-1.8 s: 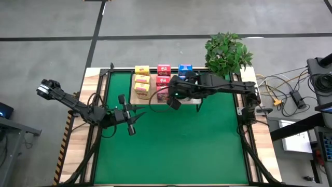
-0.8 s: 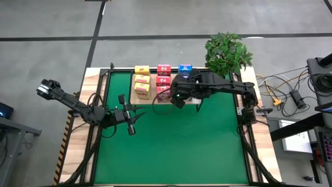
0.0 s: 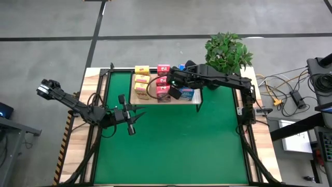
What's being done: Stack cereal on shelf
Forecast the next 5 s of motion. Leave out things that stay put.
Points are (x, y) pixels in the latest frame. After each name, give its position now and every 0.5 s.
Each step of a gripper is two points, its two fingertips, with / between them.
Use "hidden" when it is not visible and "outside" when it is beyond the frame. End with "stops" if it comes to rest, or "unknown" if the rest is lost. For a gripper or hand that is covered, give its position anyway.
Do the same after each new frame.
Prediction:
robot's right gripper: (177, 78)/(177, 78) (178, 79)/(178, 79) (178, 79)/(178, 79) (178, 79)/(178, 79) (177, 70)/(177, 70) (175, 67)/(175, 67) (176, 67)/(176, 67) (178, 68)/(178, 68) stops

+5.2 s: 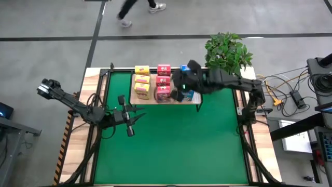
robot's left gripper: (145, 109)/(146, 112) (144, 105)/(144, 109) (138, 86)/(139, 89) (136, 84)/(137, 87) (135, 82)/(136, 85) (131, 82)/(132, 82) (133, 85)/(133, 85) (134, 88)/(134, 88) (135, 90)/(135, 90) (129, 79)/(129, 79) (129, 78)/(129, 78)
robot's right gripper: (176, 77)/(176, 77) (176, 103)/(176, 103) (184, 106)/(184, 106) (184, 107)/(184, 107) (184, 108)/(184, 108) (182, 110)/(182, 110) stops

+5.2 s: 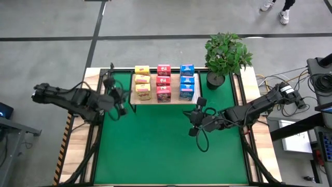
robot's left gripper: (132, 89)/(132, 89) (135, 115)/(135, 115) (132, 115)/(132, 115) (128, 112)/(128, 112) (127, 109)/(127, 109) (129, 101)/(129, 101) (130, 105)/(130, 105) stops
robot's right gripper: (182, 112)/(182, 112) (187, 115)/(187, 115) (198, 112)/(198, 112) (206, 109)/(206, 109) stops

